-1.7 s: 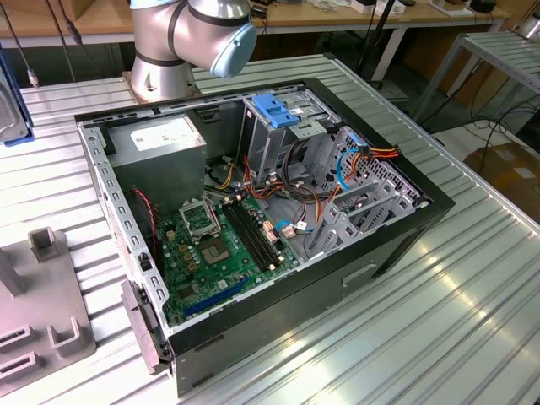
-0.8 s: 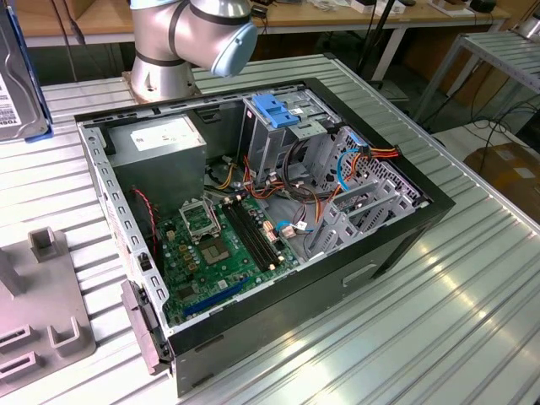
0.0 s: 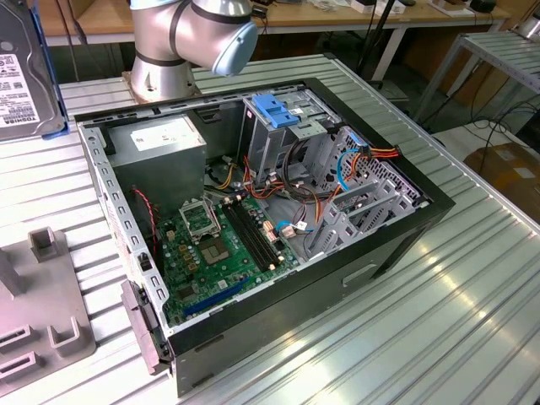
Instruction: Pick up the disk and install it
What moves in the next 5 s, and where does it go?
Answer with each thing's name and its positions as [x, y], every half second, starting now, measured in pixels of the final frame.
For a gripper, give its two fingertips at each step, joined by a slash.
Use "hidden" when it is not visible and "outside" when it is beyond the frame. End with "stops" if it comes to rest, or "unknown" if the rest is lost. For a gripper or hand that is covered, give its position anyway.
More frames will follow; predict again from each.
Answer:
hard disk in blue caddy: [0, 68] [2, 67] [8, 66] [17, 65] [32, 65] [61, 64] [76, 63] [82, 64] [89, 64] [105, 64] [122, 63]
gripper: outside outside outside outside outside [23, 27]/[28, 43] [36, 28]/[41, 43] [41, 28]/[47, 44] [49, 29]/[55, 44] [65, 28]/[71, 44] [90, 27]/[97, 42]

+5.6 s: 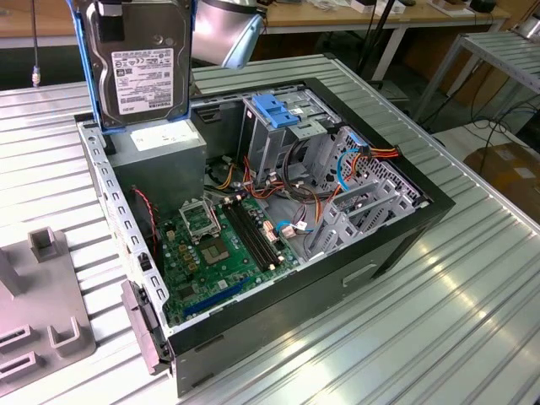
hard disk in blue caddy: [139, 62] [149, 63] [159, 65] [171, 65] [183, 66] [197, 67] [202, 67] [206, 67] [207, 67] stops
gripper: [105, 27]/[113, 41] [115, 28]/[124, 42] [128, 30]/[136, 45] [140, 32]/[149, 46] [152, 33]/[161, 47] [166, 34]/[176, 47] [177, 34]/[187, 47] [179, 34]/[189, 47] stops

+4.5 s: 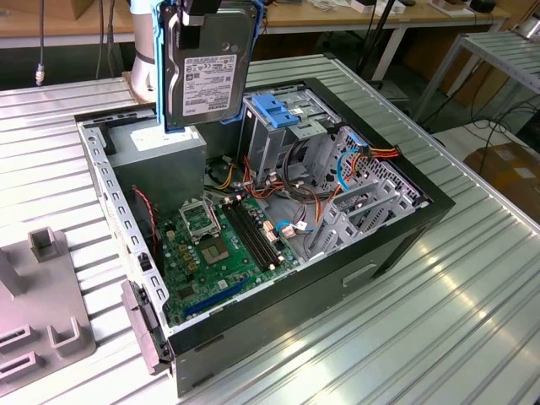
hard disk in blue caddy: [207, 67] [209, 70] [212, 73] [215, 76] [219, 80] [221, 81] [225, 81] [229, 81] [232, 81] stops
gripper: [179, 34]/[189, 47] [181, 36]/[192, 50] [185, 41]/[195, 54] [188, 44]/[199, 58] [191, 47]/[202, 62] [193, 49]/[204, 63] [197, 49]/[208, 63] [202, 48]/[213, 63] [205, 48]/[217, 62] stops

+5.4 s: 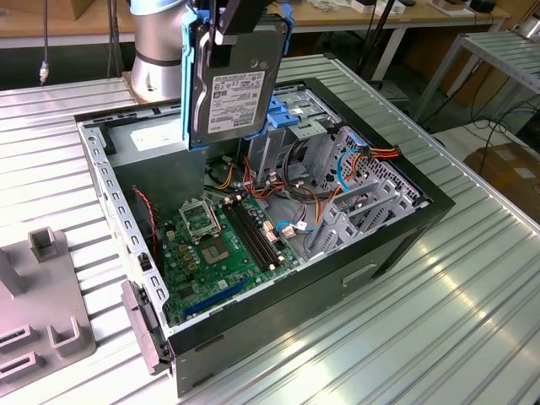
hard disk in blue caddy: [235, 84] [236, 85] [237, 87] [243, 90] [251, 93] [261, 96] [267, 101] [273, 105] [278, 110] [284, 114] [291, 118]
gripper: [208, 51]/[219, 65] [209, 53]/[221, 67] [211, 54]/[222, 69] [216, 57]/[228, 72] [229, 59]/[241, 74] [237, 64]/[250, 79] [243, 68]/[256, 84] [249, 73]/[262, 89] [255, 78]/[269, 94] [260, 81]/[274, 97] [267, 86]/[281, 102]

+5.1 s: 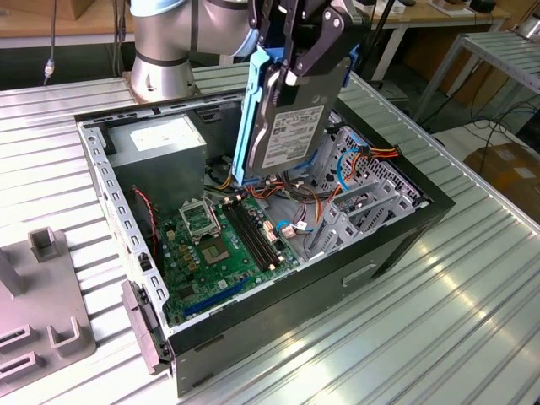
hard disk in blue caddy: [292, 118] [299, 118] [303, 118] [305, 120] [319, 125] [327, 129] [334, 133] [340, 133] [345, 135] [348, 139] [352, 142]
gripper: [268, 86]/[283, 102] [278, 86]/[293, 101] [281, 85]/[295, 101] [284, 88]/[299, 104] [301, 95]/[316, 111] [309, 100]/[324, 116] [317, 102]/[333, 118] [324, 103]/[339, 118] [324, 103]/[340, 118] [325, 103]/[340, 118] [335, 110]/[351, 126]

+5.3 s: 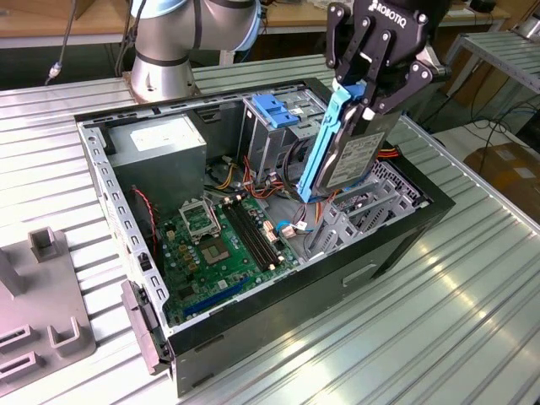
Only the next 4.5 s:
hard disk in blue caddy: [354, 144] [371, 143] [378, 143] [385, 144] [385, 144] [385, 144] [387, 147] [390, 150] [388, 152] [387, 154]
gripper: [340, 115]/[355, 130] [358, 114]/[374, 129] [366, 117]/[381, 131] [375, 117]/[390, 131] [375, 117]/[391, 131] [376, 117]/[391, 131] [376, 118]/[392, 132] [380, 121]/[395, 135] [380, 124]/[396, 138] [378, 126]/[393, 140]

